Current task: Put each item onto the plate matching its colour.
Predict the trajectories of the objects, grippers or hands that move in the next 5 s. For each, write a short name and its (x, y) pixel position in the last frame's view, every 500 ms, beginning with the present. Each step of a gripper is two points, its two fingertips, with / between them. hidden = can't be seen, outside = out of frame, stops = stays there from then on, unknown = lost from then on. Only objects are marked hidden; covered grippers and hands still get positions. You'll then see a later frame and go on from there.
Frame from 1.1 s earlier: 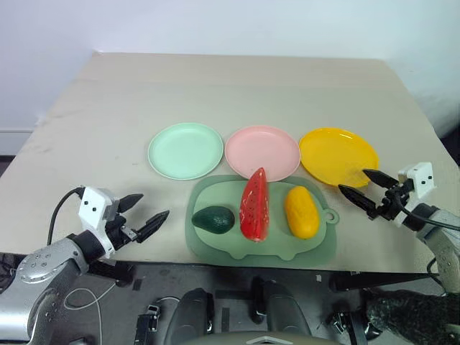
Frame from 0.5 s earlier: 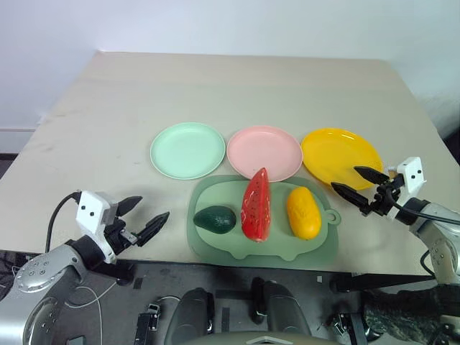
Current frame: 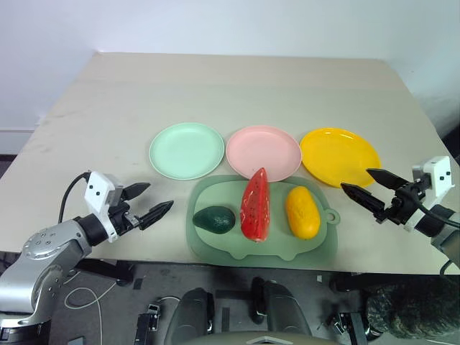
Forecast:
yellow mango: (303, 212) (306, 203) (310, 192) (335, 161) (356, 157) (356, 157) (356, 157) (356, 157) hidden (356, 157) (356, 157)
red watermelon slice: (255, 206) (255, 206) (255, 206) (255, 206) (255, 206) (257, 207) (268, 211) (271, 185) (268, 147) (268, 142) (268, 142)
left gripper: (150, 184)/(174, 201) (155, 186)/(178, 203) (156, 188)/(179, 204) (156, 183)/(180, 199) (151, 173)/(177, 188) (153, 171)/(179, 186) (156, 175)/(180, 189) (159, 176)/(183, 191) (172, 176)/(193, 198) (194, 183)/(205, 218) (207, 205)/(206, 242)
right gripper: (366, 170)/(341, 184) (344, 172)/(319, 189) (326, 174)/(304, 191) (340, 152)/(315, 168) (343, 145)/(319, 158) (289, 154)/(269, 170) (276, 184)/(261, 199) (272, 170)/(258, 184) (279, 124)/(262, 139) (298, 104)/(274, 124) (308, 132)/(285, 150)

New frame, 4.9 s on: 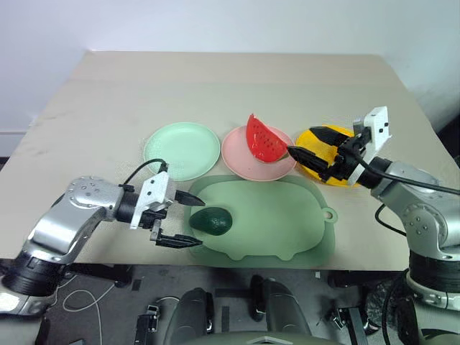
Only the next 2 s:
dark green avocado: (213, 220) (213, 220) (204, 196) (193, 168) (186, 152)
left gripper: (205, 204)/(203, 243) (218, 208)/(217, 237) (201, 184)/(211, 204) (180, 156)/(200, 166) (154, 142)/(185, 144)
right gripper: (309, 128)/(286, 147) (303, 148)/(280, 165) (302, 159)/(281, 176) (299, 169)/(279, 186) (300, 176)/(281, 194)

